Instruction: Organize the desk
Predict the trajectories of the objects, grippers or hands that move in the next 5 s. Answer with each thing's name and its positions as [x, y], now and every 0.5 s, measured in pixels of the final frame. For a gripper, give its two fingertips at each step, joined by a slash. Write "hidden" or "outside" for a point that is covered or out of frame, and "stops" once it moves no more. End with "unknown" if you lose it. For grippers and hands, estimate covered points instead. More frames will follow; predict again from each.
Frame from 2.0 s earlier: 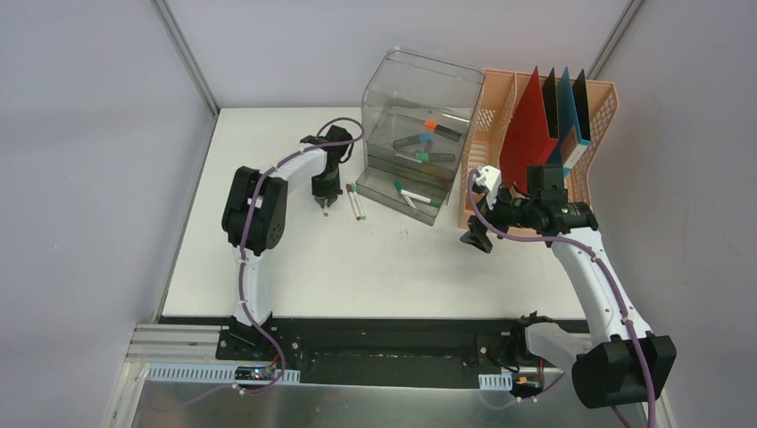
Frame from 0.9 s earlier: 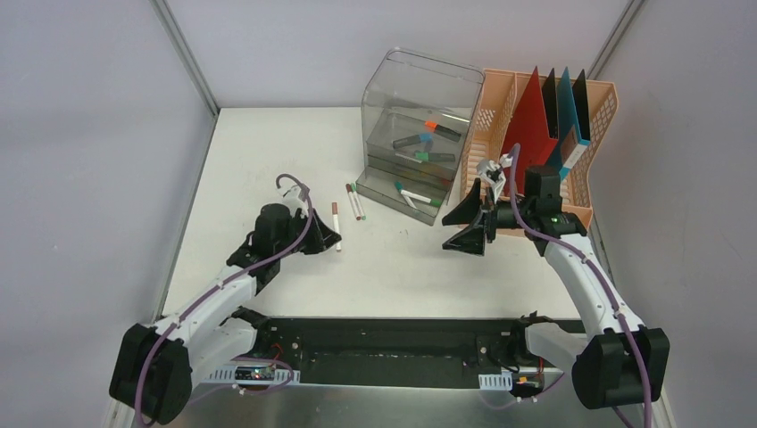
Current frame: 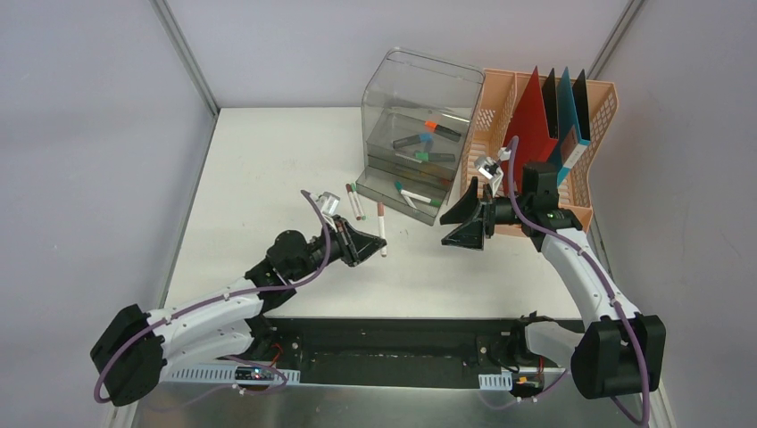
brown-capped white marker: [382, 229] [421, 228] [435, 231] [446, 233] [446, 236] [446, 239] [447, 238] [447, 230] [442, 212] [431, 201] [420, 190]
robot's left gripper: [384, 239]/[385, 239] [422, 238]/[423, 239] [446, 240]/[448, 242] [442, 238]/[450, 244] [408, 226]/[431, 248] [346, 225]/[379, 237] [323, 236]/[355, 243] stops
robot's right gripper: [442, 240]/[440, 220] [440, 241]/[437, 222] [437, 233]/[437, 229] [437, 232]/[437, 231] [437, 237]/[437, 236] [438, 237]/[438, 236] [439, 238]/[439, 237] [443, 231]/[443, 229] [425, 200]/[425, 198] [404, 197]/[415, 170] [428, 231]/[437, 197]

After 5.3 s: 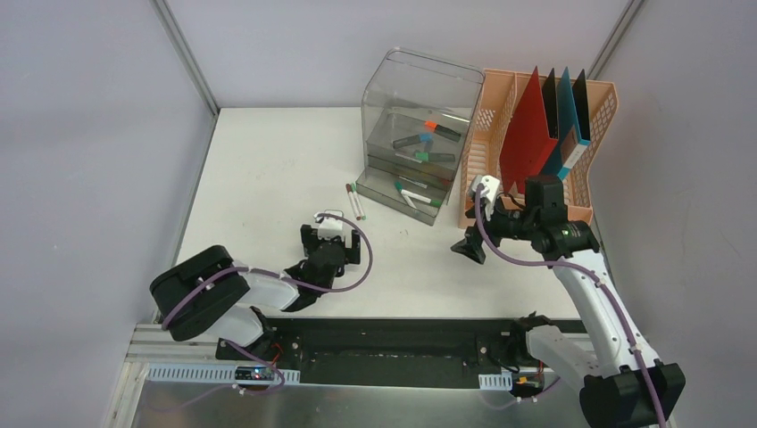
red-capped white marker: [352, 202] [352, 202] [352, 202] [352, 202] [351, 203] [341, 207] [331, 211] [344, 211] [371, 213] [402, 217] [422, 215]
robot's left gripper: [323, 232]/[355, 236] [331, 207]/[365, 212] [341, 205]/[371, 203] [344, 204]/[359, 202] [348, 204]/[356, 203] [343, 205]/[348, 205] [334, 212]/[335, 212] [346, 216]/[346, 216] [371, 215]/[372, 215] [403, 223]/[403, 223] [434, 222]/[434, 223]
robot's right gripper: [451, 247]/[464, 215] [453, 244]/[465, 213] [453, 245]/[466, 213] [454, 245]/[466, 213] [454, 245]/[466, 213] [454, 245]/[466, 213] [453, 246]/[465, 214] [448, 249]/[456, 218] [443, 246]/[448, 219] stops

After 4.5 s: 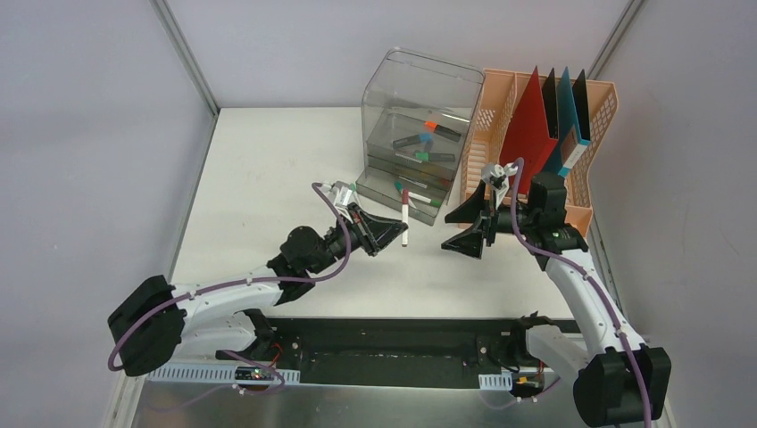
red-capped white marker: [405, 218] [423, 215] [438, 212] [448, 211] [448, 216] [448, 221] hidden hidden hidden hidden hidden
robot's left gripper: [406, 222]/[406, 223] [436, 222]/[437, 222] [450, 218]/[450, 218] [448, 216]/[452, 220] [423, 207]/[445, 229] [388, 214]/[414, 237] [360, 233]/[390, 250] [343, 239]/[373, 253] [334, 242]/[365, 254] stops
robot's right gripper: [442, 243]/[444, 219] [441, 242]/[444, 219] [441, 237]/[443, 225] [442, 233]/[442, 232] [443, 240]/[443, 239] [445, 242]/[445, 241] [450, 237]/[450, 236] [441, 218]/[441, 217] [427, 196]/[430, 191] [423, 212]/[436, 193] [445, 227]/[457, 208]

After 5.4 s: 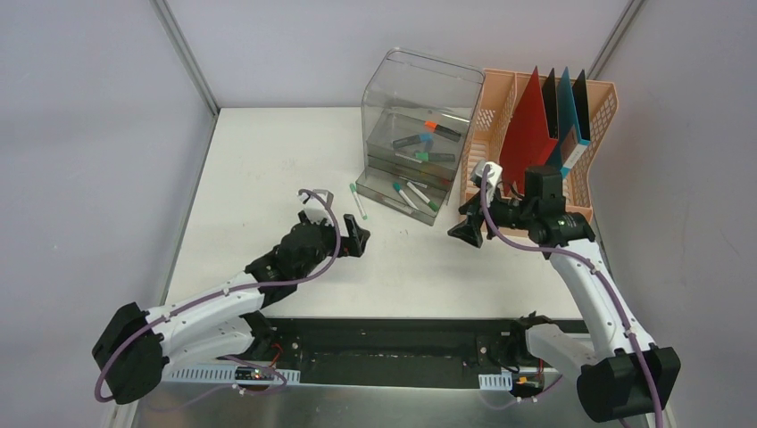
green-capped white marker: [357, 201] [357, 201] hidden hidden [357, 201] [351, 205] [344, 210] [342, 211] [355, 205] [376, 194] [371, 182]
robot's left gripper: [339, 227]/[369, 231] [353, 217]/[374, 215] [367, 216]/[376, 215] [358, 216]/[369, 215] [357, 213]/[366, 213] [356, 213]/[360, 212] [347, 219]/[350, 219] [338, 225]/[341, 225] [361, 225]/[364, 225] [379, 212]/[381, 211] [380, 195]/[382, 194]

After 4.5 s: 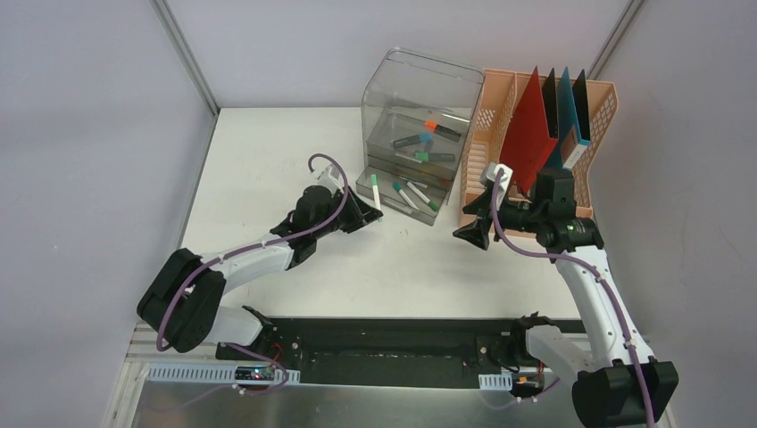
green-capped white marker: [376, 194] [371, 182] [385, 183] [394, 193] stops
robot's left gripper: [379, 212]/[381, 211] [380, 196]/[382, 194] [393, 197]/[394, 195] [401, 195]/[406, 189] [401, 194]/[408, 188] [374, 193]/[388, 194] [341, 208]/[359, 207] [351, 217]/[368, 213] [371, 215]/[377, 212] [380, 216]/[380, 216] [382, 218]/[382, 218]

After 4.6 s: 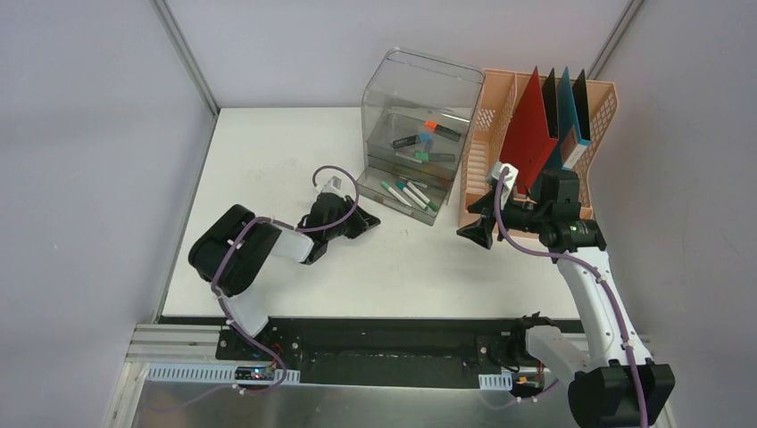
clear plastic drawer: [405, 190] [405, 190] [405, 190] [406, 187] [411, 178] [414, 169] stops
robot's left gripper: [379, 219]/[379, 219] [383, 217]/[384, 217] [391, 212]/[392, 212] [397, 206]/[397, 206] [405, 191]/[405, 191] [409, 184]/[409, 184] [401, 196]/[401, 196] [371, 193]/[381, 191] [328, 181]/[355, 181] [299, 178]/[332, 190] [289, 188]/[323, 204]
robot's right gripper: [457, 230]/[467, 209] [457, 230]/[467, 209] [457, 232]/[467, 211] [457, 232]/[467, 211] [458, 232]/[467, 211] [458, 232]/[467, 211] [458, 232]/[467, 211] [462, 232]/[473, 209] [476, 227]/[494, 202] [488, 205]/[515, 185] [487, 210]/[515, 193]

